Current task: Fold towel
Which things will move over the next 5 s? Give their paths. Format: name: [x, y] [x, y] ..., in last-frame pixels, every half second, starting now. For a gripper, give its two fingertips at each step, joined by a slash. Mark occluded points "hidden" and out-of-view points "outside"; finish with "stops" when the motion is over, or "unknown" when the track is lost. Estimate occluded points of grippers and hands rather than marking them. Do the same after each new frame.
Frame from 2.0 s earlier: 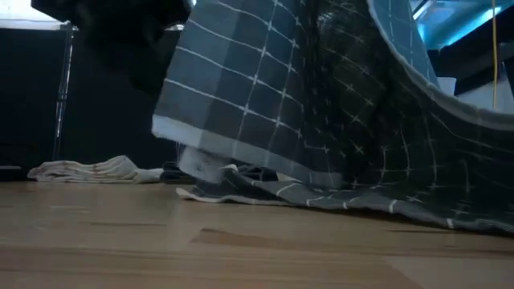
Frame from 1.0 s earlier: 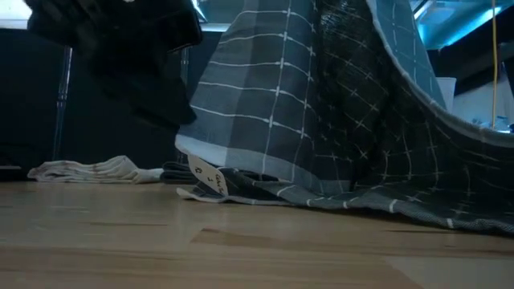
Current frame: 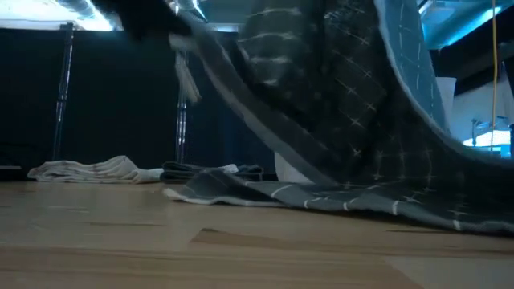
gray checkered towel: [345, 112] [300, 122] [285, 117] [313, 88] [281, 92] [271, 72] [265, 84] [265, 93] [260, 128] [257, 177] [259, 212]
left gripper: [186, 35]/[191, 31] outside outside outside outside outside outside outside outside outside [80, 133]/[89, 131]

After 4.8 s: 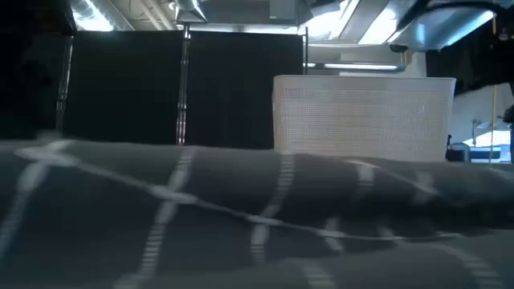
left gripper: [42, 141]/[50, 140] [138, 120]/[148, 117] [136, 147]/[148, 144] [132, 168]/[146, 164] [115, 165]/[131, 162] [99, 162]/[117, 160] [83, 165]/[100, 164] [127, 158]/[143, 155] [161, 154]/[177, 150] [163, 158]/[177, 154] [164, 163]/[177, 159]
right gripper: outside [365, 125]/[371, 128] [372, 150]/[381, 153] [379, 171]/[391, 173] [384, 172]/[396, 176] [390, 174]/[401, 179] [391, 175]/[402, 181] [386, 172]/[397, 177] [362, 164]/[373, 168] [324, 154]/[338, 159] [287, 144]/[303, 149]

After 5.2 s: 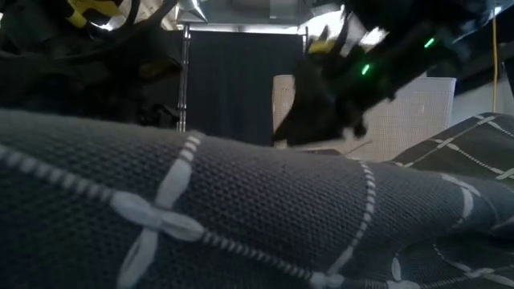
left gripper: [165, 165]/[177, 161] [169, 156]/[183, 151] [159, 150]/[176, 145] [129, 164]/[148, 162] [134, 169]/[151, 165] [155, 161]/[169, 157] [166, 159]/[179, 155] [165, 162]/[179, 158] [153, 149]/[168, 146] [116, 172]/[131, 168] [120, 175]/[134, 171]
right gripper: [272, 140]/[289, 145] [300, 162]/[314, 167] [345, 175]/[361, 181] [345, 175]/[361, 181] [346, 175]/[362, 181] [335, 163]/[347, 169] [332, 151]/[339, 157] [351, 158]/[361, 165] [339, 159]/[349, 165] [289, 165]/[300, 169] [286, 162]/[296, 167]

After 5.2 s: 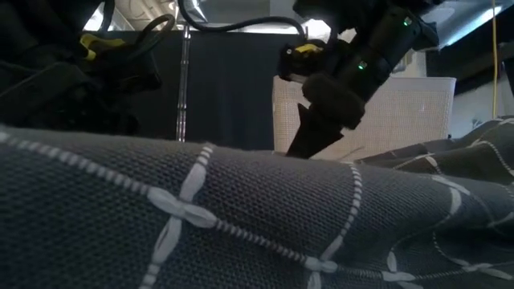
gray checkered towel: [255, 214] [248, 208] [245, 206] [244, 211] [251, 217] stops
left gripper: [119, 175]/[133, 171] [123, 177]/[138, 174] [124, 178]/[141, 175] [124, 178]/[141, 175] [137, 159]/[149, 156] [127, 161]/[140, 158] [107, 168]/[123, 164] [70, 167]/[88, 164] [43, 165]/[63, 162] [68, 157]/[92, 149] [56, 165]/[80, 159]
right gripper: [285, 157]/[294, 162] [285, 140]/[298, 147] [280, 135]/[300, 142] [278, 124]/[318, 122] [343, 133]/[356, 140] [404, 157]/[414, 163] [421, 171]/[434, 173] [412, 136]/[423, 140] [434, 97]/[444, 104] [433, 112]/[443, 120] [436, 114]/[447, 122]

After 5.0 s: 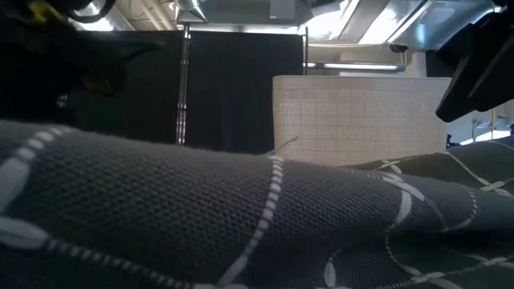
gray checkered towel: [253, 217] [253, 217] [253, 217] [253, 217] [253, 217] [253, 216] [255, 213] [258, 206] [257, 210] [257, 210] [257, 200]
left gripper: [56, 165]/[80, 159] [68, 165]/[90, 159] [64, 165]/[88, 159] [80, 157]/[108, 146] [88, 156]/[113, 146] [85, 154]/[111, 144] [85, 155]/[108, 146] [80, 157]/[96, 151] [83, 157]/[99, 151] [99, 149]/[110, 144] [118, 103]/[127, 99]
right gripper: [436, 114]/[447, 122] [433, 116]/[443, 124] [432, 117]/[443, 125] [432, 117]/[443, 125] [443, 129]/[482, 126] [476, 137]/[510, 136] [472, 153]/[501, 156] [504, 142]/[512, 148] [504, 156]/[512, 160] [503, 153]/[511, 157] [493, 125]/[501, 130]

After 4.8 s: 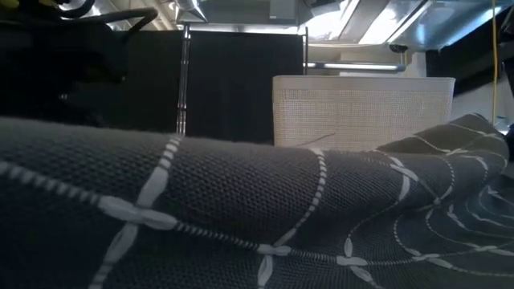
gray checkered towel: [257, 210] [257, 185] [251, 210] [257, 222] [261, 225] [261, 225] [259, 225] stops
left gripper: [108, 144]/[117, 140] [133, 42]/[141, 37] [119, 124]/[127, 120] [48, 183]/[61, 181] [55, 186]/[67, 185] [55, 186]/[67, 185] [55, 186]/[67, 185] [55, 186]/[67, 185] [55, 186]/[67, 185] [52, 185]/[66, 184] [48, 184]/[63, 182]
right gripper: [503, 151]/[511, 156] [479, 85]/[486, 91] [489, 170]/[496, 173] outside [459, 109]/[467, 115] [443, 173]/[456, 177] [451, 169]/[464, 172] [448, 167]/[466, 170] [435, 170]/[458, 174] [428, 173]/[446, 177] [419, 171]/[435, 174]

